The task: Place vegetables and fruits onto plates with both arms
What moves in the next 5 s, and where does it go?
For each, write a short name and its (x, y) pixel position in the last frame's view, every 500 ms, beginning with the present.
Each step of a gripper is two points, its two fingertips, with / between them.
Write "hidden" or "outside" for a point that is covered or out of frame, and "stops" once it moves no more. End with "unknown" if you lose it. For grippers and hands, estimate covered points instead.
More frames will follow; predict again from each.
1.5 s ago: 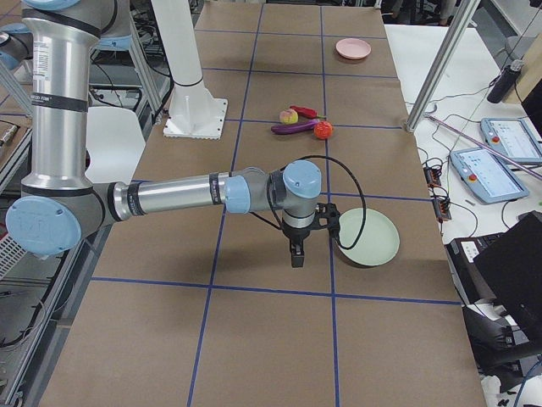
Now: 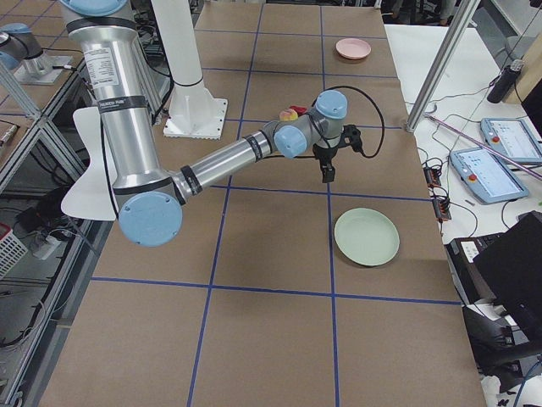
red pomegranate: hidden hidden (323, 130) (323, 130) (323, 130) (324, 130) (326, 130) (337, 141) (354, 159) (366, 177) (368, 195)
robot's right gripper: (318, 160)/(325, 181) (319, 135)/(325, 152) (323, 122)/(328, 136) (324, 115)/(329, 128) (322, 118)/(326, 130) (320, 123)/(324, 135) (321, 126)/(325, 136) (336, 125)/(341, 135) (356, 140)/(364, 152) (363, 178)/(374, 192) (367, 214)/(379, 229)

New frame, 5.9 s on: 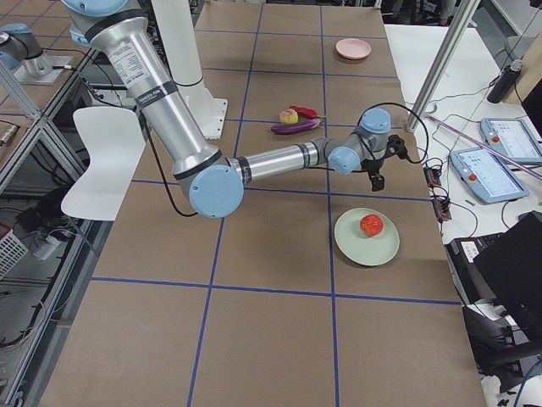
yellow-pink peach: (289, 117) (289, 117) (289, 117) (289, 117) (289, 117) (289, 117) (302, 118) (323, 119) (340, 129) (347, 158) (354, 187)
robot's right gripper: (364, 171)/(374, 190) (336, 130)/(342, 146) (308, 108)/(311, 121) (292, 107)/(295, 118) (290, 108)/(293, 117) (289, 112)/(292, 121) (290, 110)/(294, 118) (313, 100)/(317, 109) (343, 126)/(351, 139) (361, 170)/(373, 184) (356, 184)/(366, 199)

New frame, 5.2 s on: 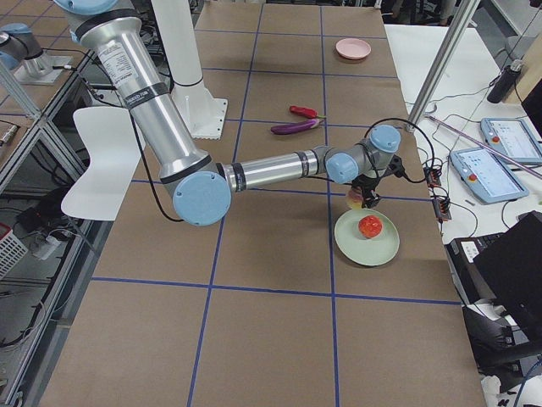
yellow-pink peach: (357, 198) (353, 210) (349, 222) (350, 228) stops
robot's left gripper: outside/(293, 5) outside/(292, 5) outside/(292, 5) outside/(292, 5) outside/(297, 4) outside/(307, 1) (317, 11)/(315, 16) (314, 46)/(310, 51) (310, 81)/(307, 87) (309, 101)/(307, 109) (305, 108)/(303, 118)
robot's right gripper: (354, 189)/(364, 205) (352, 198)/(360, 214) (346, 213)/(354, 229) (348, 217)/(357, 234) (360, 208)/(368, 231) (362, 224)/(369, 252) (334, 236)/(338, 264) (311, 230)/(314, 257) (304, 230)/(308, 258) stops

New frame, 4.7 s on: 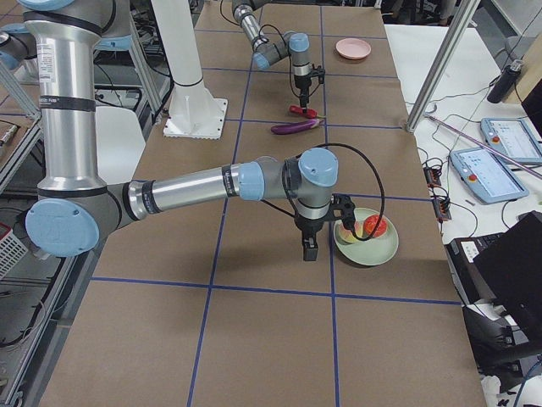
red chili pepper: (305, 112) (305, 111) (310, 107) (329, 78) (343, 53) (343, 50) stops
robot's left gripper: (307, 105)/(305, 114) (304, 112)/(303, 118) (310, 107)/(310, 110) (331, 79)/(330, 82) (348, 45)/(345, 48) (350, 36)/(348, 39) (355, 32)/(351, 41) (350, 45)/(349, 53) (330, 77)/(332, 87) (310, 108)/(314, 120) (291, 122)/(295, 136)

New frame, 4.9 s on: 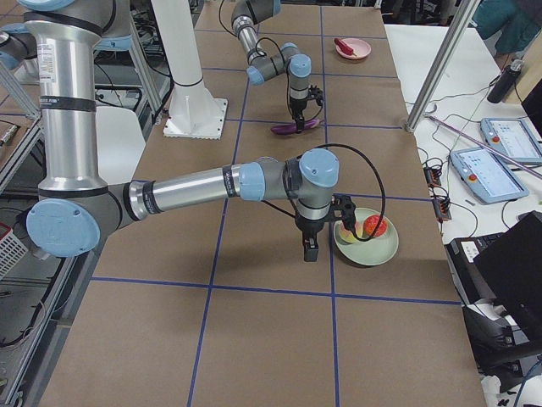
purple eggplant: (295, 127) (297, 125) (300, 123) (324, 96) (349, 68) (367, 47) (367, 39) (365, 39) (362, 43) stops
robot's left gripper: (295, 120)/(299, 133) (288, 126)/(291, 137) (293, 124)/(295, 130) (319, 97)/(319, 102) (347, 63)/(345, 68) (363, 43)/(360, 48) (361, 34)/(356, 38) (360, 30)/(352, 40) (354, 22)/(347, 31) (330, 2)/(326, 9) outside

